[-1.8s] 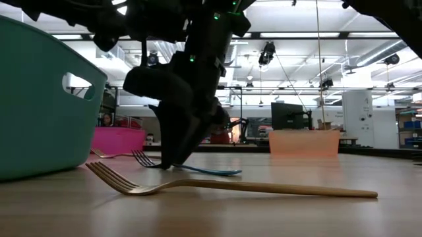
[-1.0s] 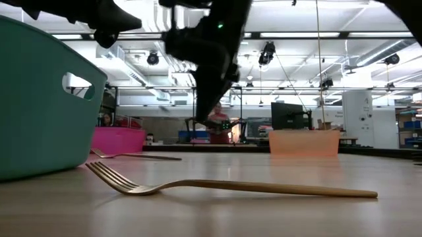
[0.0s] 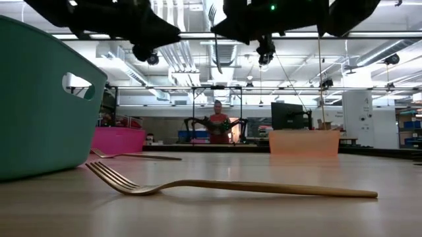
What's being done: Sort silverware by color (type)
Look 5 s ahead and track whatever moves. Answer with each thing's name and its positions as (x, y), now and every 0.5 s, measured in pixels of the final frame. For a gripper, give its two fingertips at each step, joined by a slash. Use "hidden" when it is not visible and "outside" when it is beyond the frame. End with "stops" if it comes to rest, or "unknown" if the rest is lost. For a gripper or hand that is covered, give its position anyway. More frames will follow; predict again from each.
blue fork: (216, 40) (216, 37) (216, 35) (213, 34) (201, 34) (201, 34) (203, 38) (203, 37) (207, 44) (207, 60) (200, 68)
robot's left gripper: (178, 38)/(178, 33) (208, 48)/(209, 39) (222, 44)/(224, 39) (223, 39)/(223, 39) (201, 41)/(201, 41) (203, 46)/(203, 46) (205, 45)/(205, 45) (206, 47)/(206, 46) (206, 53)/(206, 45) (205, 53)/(209, 48) (208, 64)/(213, 61)
robot's right gripper: (213, 31)/(213, 31) (213, 24)/(213, 24) (214, 24)/(214, 25) (212, 24)/(214, 26) (217, 10)/(221, 19) (215, 7)/(218, 14) (216, 12)/(217, 14) (217, 13)/(217, 13) (218, 18)/(218, 18) (228, 41)/(228, 41) (219, 48)/(219, 48)

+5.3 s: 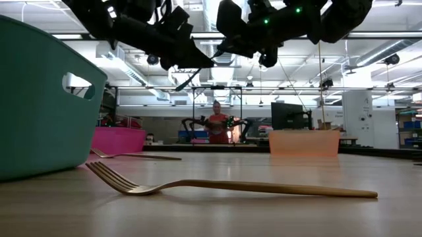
blue fork: (200, 69) (163, 56) (126, 42) (89, 28) (44, 8) hidden hidden hidden hidden hidden hidden
robot's left gripper: (209, 64)/(211, 63) (210, 58)/(210, 58) (189, 52)/(189, 52) (111, 38)/(111, 38) (17, 56)/(17, 56) outside outside outside (101, 47)/(101, 47) (138, 46)/(138, 46) (151, 45)/(151, 45)
robot's right gripper: (220, 49)/(220, 49) (218, 42)/(222, 45) (231, 16)/(240, 23) (235, 25)/(244, 31) (234, 29)/(242, 35) (234, 32)/(243, 38) (235, 35)/(243, 40) (234, 36)/(243, 41) (243, 35)/(248, 39) (306, 68)/(314, 75) outside

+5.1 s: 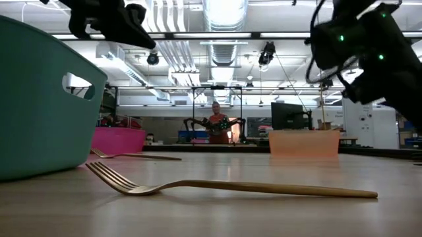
black fork: (419, 159) (419, 159) (419, 159) (396, 151) (261, 102) (213, 86) (195, 80) (192, 80) (189, 80) (164, 89) (140, 98)
robot's left gripper: (152, 45)/(152, 45) (153, 48)/(153, 48) (153, 48)/(153, 48) (157, 42)/(157, 42) (159, 38)/(159, 38) (167, 35)/(167, 35) (189, 51)/(192, 50) (191, 72)/(197, 73) (193, 74)/(193, 74) (191, 71)/(191, 71) (161, 78)/(161, 78)
robot's right gripper: outside outside outside (395, 152)/(395, 152) (246, 97)/(246, 97) (213, 53)/(213, 53) (205, 53)/(205, 54) (197, 56)/(198, 56) (198, 56)/(198, 56) (196, 59)/(199, 61) (212, 63)/(218, 66)

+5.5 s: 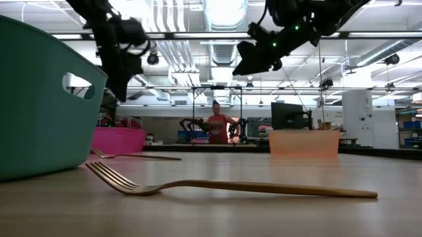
black fork: (115, 107) (112, 117) (112, 121) (105, 126) hidden hidden hidden hidden hidden hidden hidden
robot's left gripper: (124, 99)/(124, 99) (120, 111)/(120, 111) (118, 116)/(118, 116) (112, 123)/(112, 123) (115, 125)/(115, 125) (117, 126)/(117, 126) (113, 130)/(113, 130) (114, 131)/(115, 131) (129, 114)/(130, 113) (150, 70)/(150, 69) (145, 42)/(145, 40)
robot's right gripper: (234, 73)/(239, 74) (241, 83)/(246, 83) (241, 84)/(247, 84) (241, 84)/(247, 84) (242, 85)/(247, 84) (242, 85)/(247, 84) (242, 85)/(247, 84) (242, 85)/(247, 84) (241, 85)/(247, 85) (213, 71)/(217, 76) (172, 80)/(177, 86)

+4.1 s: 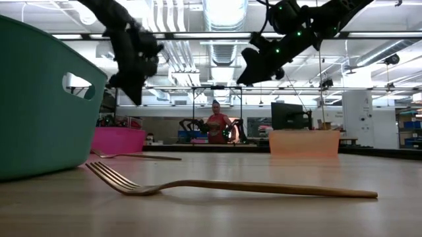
gold fork: (135, 155) (135, 155) (135, 155) (135, 155) (136, 155) (139, 155) (156, 153) (210, 121) (260, 108) (295, 110) (305, 123)
robot's left gripper: (136, 105)/(137, 104) (149, 62)/(149, 60) (144, 38)/(143, 36) (142, 31)/(142, 29) (145, 27)/(144, 25) (150, 26)/(150, 24) (151, 27)/(151, 25) stops
robot's right gripper: (238, 83)/(243, 84) (206, 68)/(210, 74) (165, 87)/(170, 91) (145, 128)/(152, 129) (143, 157)/(149, 156) (145, 163)/(145, 163) (164, 152)/(164, 152) (216, 118)/(216, 118) (266, 106)/(266, 106) (296, 109)/(296, 109) (309, 120)/(309, 120)

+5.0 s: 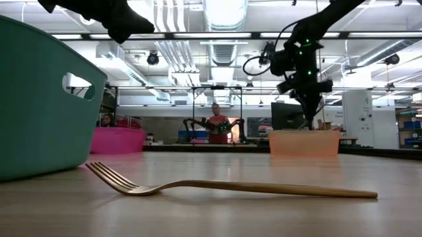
gold fork: (231, 185) (231, 185) (231, 185) (231, 185) (231, 185) (231, 185) (231, 185) (231, 185) (231, 183) (215, 179) (234, 104)
robot's left gripper: (152, 29)/(151, 28) (152, 29)/(151, 27) (152, 29)/(151, 27) (152, 31)/(151, 28) (160, 4)/(159, 0) outside outside outside outside outside outside
robot's right gripper: (309, 120)/(309, 120) (311, 125)/(311, 124) (311, 123)/(310, 123) (300, 108)/(301, 108) (262, 73)/(263, 73) (267, 42)/(267, 43) (228, 59)/(228, 60) (203, 134)/(207, 133) (199, 193)/(202, 182) (182, 192)/(182, 191) (209, 105)/(209, 105)

